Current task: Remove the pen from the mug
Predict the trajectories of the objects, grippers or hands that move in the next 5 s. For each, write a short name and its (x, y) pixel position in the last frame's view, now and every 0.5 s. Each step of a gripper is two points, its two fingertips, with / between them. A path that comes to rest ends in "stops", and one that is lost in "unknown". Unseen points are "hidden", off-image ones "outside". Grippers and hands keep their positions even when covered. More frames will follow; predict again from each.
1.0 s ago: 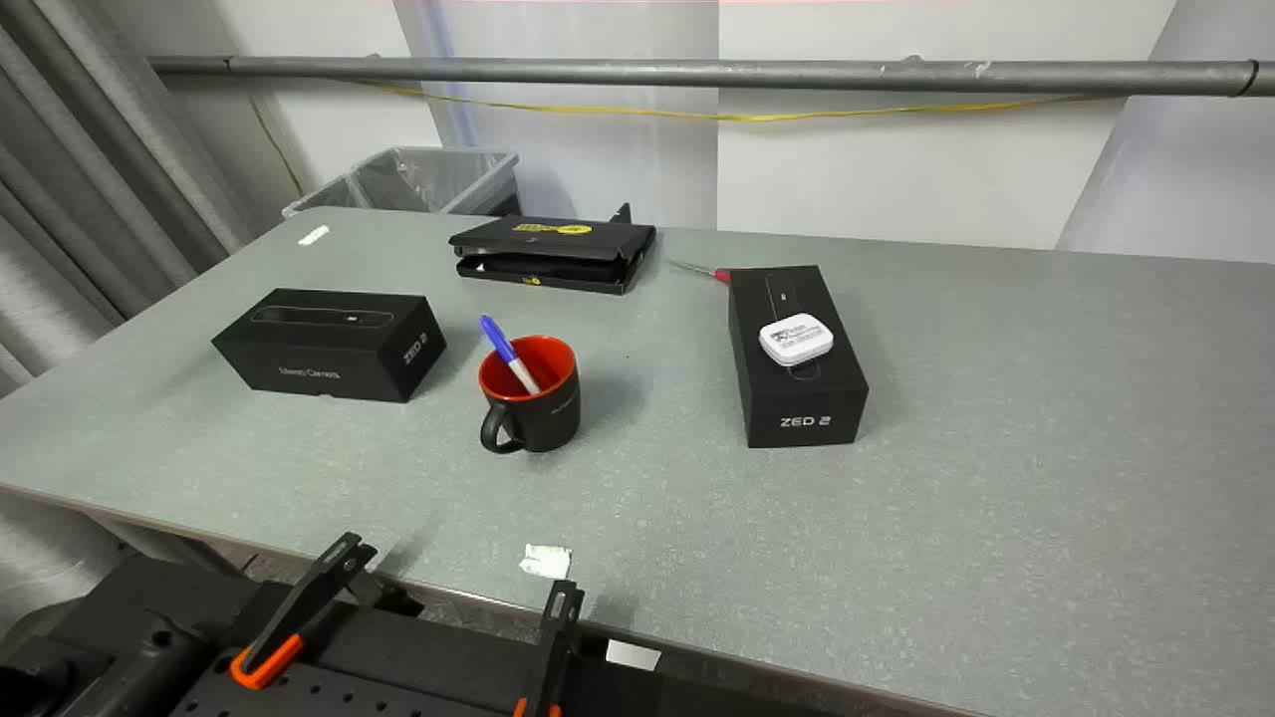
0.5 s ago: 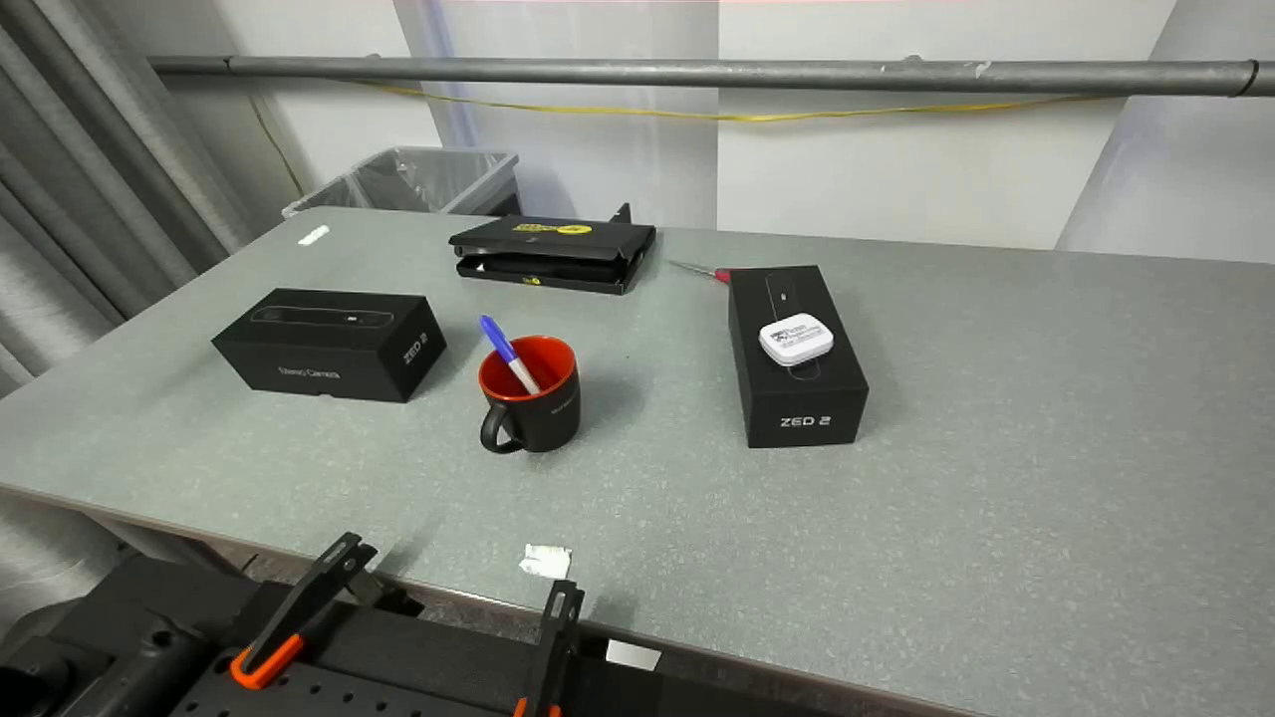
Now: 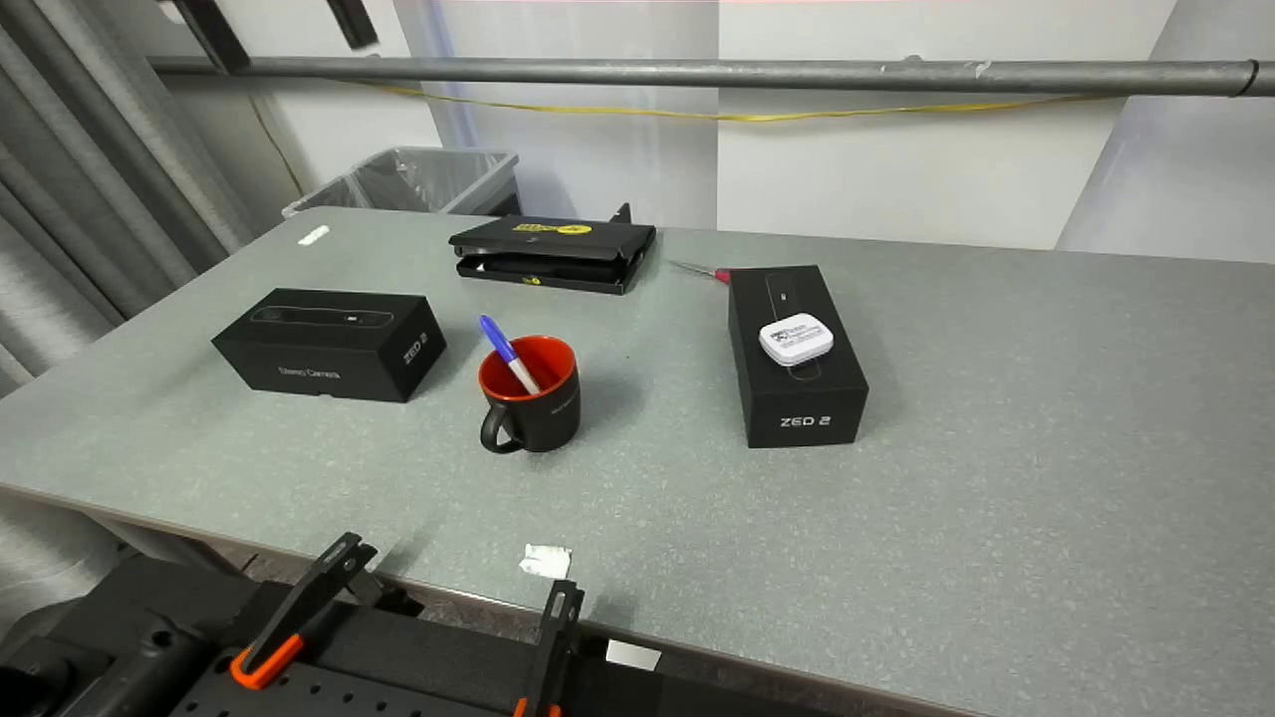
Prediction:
white pen with blue cap: (520, 370) (520, 370) (520, 370) (520, 370) (520, 370) (520, 370) (520, 370) (515, 372) (509, 373) (502, 369) (498, 266)
black mug with red interior: (530, 394) (530, 394) (530, 394) (530, 394) (530, 394) (530, 394) (530, 394) (516, 400) (503, 407) (490, 412) (490, 412)
gripper: (378, 57)/(263, 82) (484, 178)/(381, 202) (485, 192)/(381, 216) (531, 268)/(434, 303) (539, 287)/(447, 320) (540, 304)/(450, 336) (538, 313)/(451, 345) (530, 321)/(452, 349) (504, 340)/(477, 350) (498, 332)/(483, 337) (476, 217)/(461, 222)

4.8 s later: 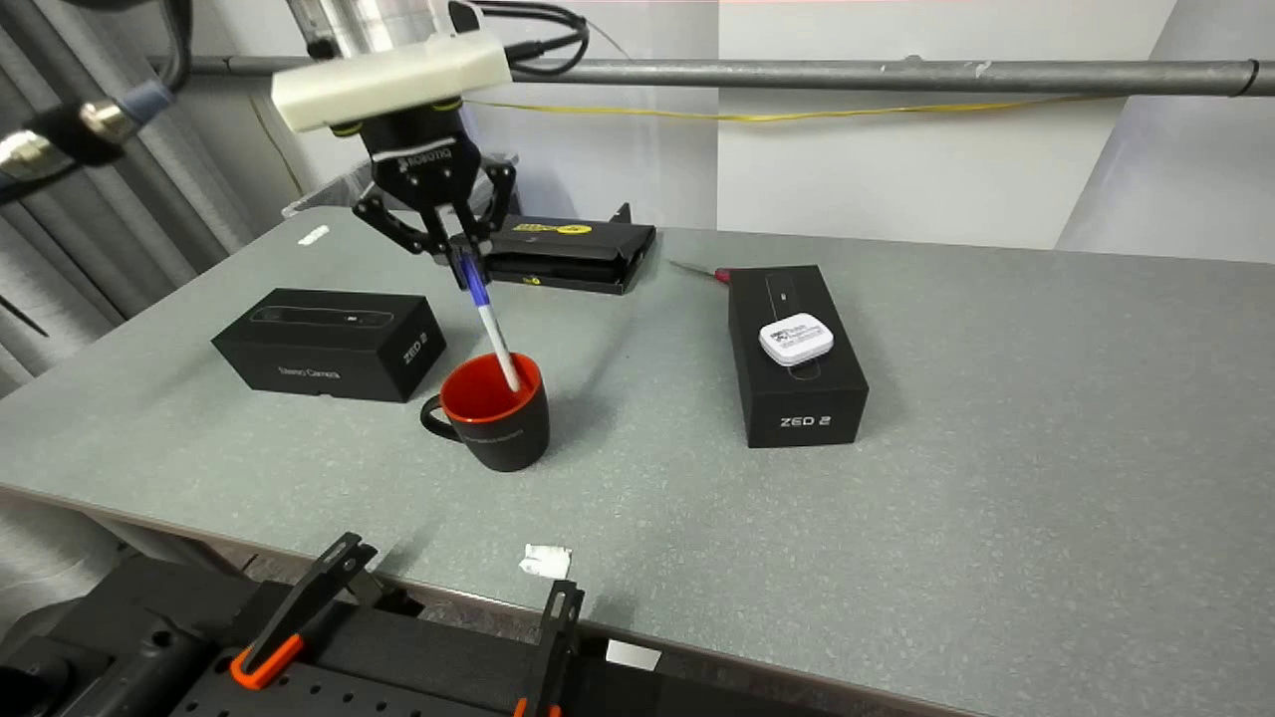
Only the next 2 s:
white pen with blue cap: (488, 317) (518, 206) (608, 343) (626, 367) (641, 388)
gripper: (484, 277)/(469, 282) (516, 148)/(500, 153) (610, 296)/(595, 299) (633, 335)/(620, 337) (667, 310)/(614, 316)

